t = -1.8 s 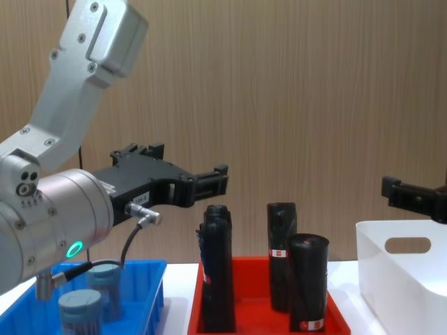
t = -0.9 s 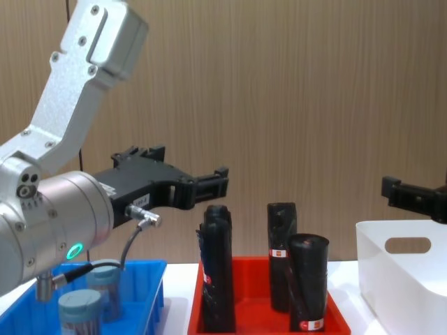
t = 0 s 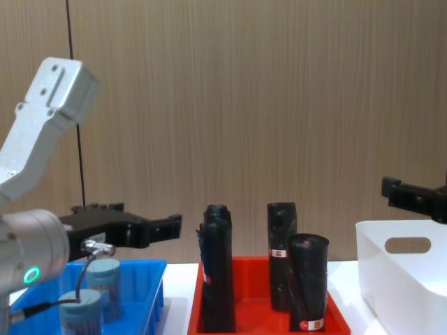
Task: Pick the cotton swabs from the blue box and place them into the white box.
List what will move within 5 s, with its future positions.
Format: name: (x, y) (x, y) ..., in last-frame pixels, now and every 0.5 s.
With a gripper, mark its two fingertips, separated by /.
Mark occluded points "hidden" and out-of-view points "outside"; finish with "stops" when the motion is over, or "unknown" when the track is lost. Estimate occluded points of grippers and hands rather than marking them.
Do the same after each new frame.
cotton swab jar with blue lid: (81, 322) (81, 322) (81, 322) (81, 322) (81, 322) (81, 321) (82, 321) (84, 319) (100, 299) (124, 266) (149, 234)
left gripper: (118, 213)/(176, 226) (81, 243)/(140, 248) (71, 265)/(124, 269) (62, 284)/(111, 288) (56, 291)/(103, 296) (57, 296)/(104, 303) (64, 302)/(112, 309) (72, 305)/(110, 311) (90, 285)/(120, 290) (114, 251)/(143, 256) (138, 217)/(165, 222)

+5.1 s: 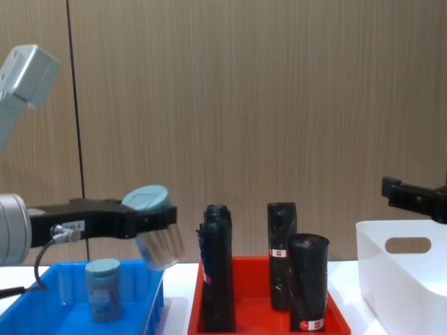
cotton swab jar with blue lid: (154, 228) (194, 221) (232, 225) (237, 231) stops
left gripper: (142, 210)/(170, 215) (185, 201)/(208, 208) (224, 199)/(242, 211) (228, 204)/(245, 218) (226, 203)/(243, 218) stops
right gripper: (388, 187)/(446, 174) (388, 187)/(446, 174) (388, 187)/(446, 174) (388, 187)/(446, 174) (383, 190)/(445, 175) (363, 207)/(421, 186) (333, 232)/(382, 203) (304, 250)/(345, 217) (282, 256)/(320, 225) (261, 261)/(300, 229) (241, 264)/(285, 231)

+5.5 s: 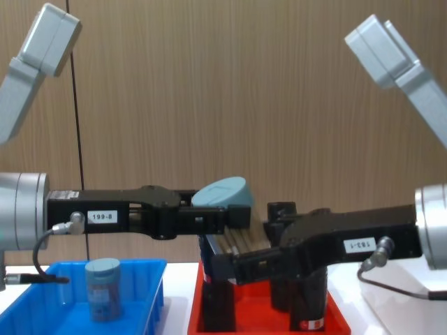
cotton swab jar with blue lid: (233, 230) (233, 230) (230, 232) (229, 232) (253, 223) (313, 202) (375, 188) (427, 193) (446, 209) hidden hidden
left gripper: (224, 202)/(241, 216) (224, 202)/(241, 216) (224, 202)/(242, 216) (217, 201)/(243, 219) (216, 200)/(243, 220) (216, 200)/(243, 220) (216, 200)/(243, 220) (216, 200)/(243, 220) (216, 200)/(243, 220) (216, 201)/(244, 220) (215, 201)/(248, 222)
right gripper: (221, 267)/(271, 232) (216, 272)/(271, 236) (220, 267)/(247, 243) (220, 268)/(245, 244) (245, 257)/(270, 234) (303, 233)/(328, 215) (364, 215)/(389, 202) (414, 217)/(435, 207) (436, 237)/(446, 226) (437, 245)/(446, 233) (424, 241)/(446, 228)

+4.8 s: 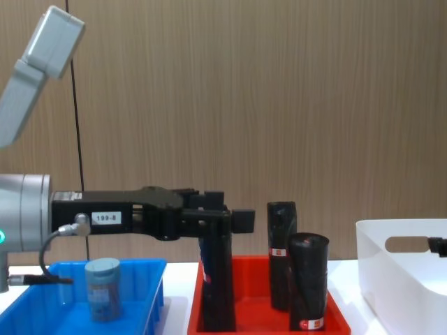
left gripper: (216, 201)/(245, 221) (213, 201)/(252, 223) (206, 195)/(253, 219) (195, 185)/(247, 209) (180, 171)/(237, 196) (164, 156)/(226, 182) (162, 155)/(225, 181) (159, 153)/(223, 179) stops
right gripper: (434, 245)/(446, 232) (410, 234)/(446, 220) (393, 214)/(446, 199) (388, 190)/(446, 178) (388, 189)/(446, 176) (388, 187)/(446, 174) (381, 199)/(439, 187) (373, 211)/(431, 200) (360, 230)/(415, 218) (339, 250)/(391, 236) (322, 264)/(363, 246)

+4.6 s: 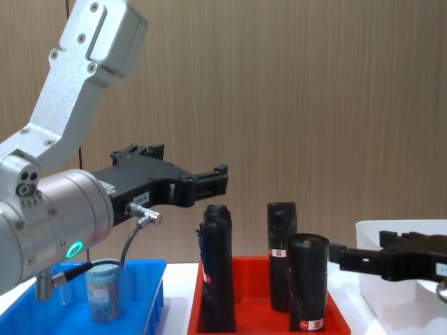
black garbage bag roll: (308, 295) (308, 295) (308, 295) (308, 295) (308, 284) (317, 245) (359, 186) (417, 160) (441, 175) (438, 203) (436, 232)
right gripper: (335, 253)/(386, 239) (318, 267)/(358, 247) (304, 263)/(340, 247) (289, 260)/(323, 247) (284, 244)/(316, 232) (297, 200)/(329, 190) (343, 139)/(375, 131) (401, 116)/(430, 109) (424, 130)/(446, 123) (420, 153)/(446, 146) (415, 176)/(446, 169)

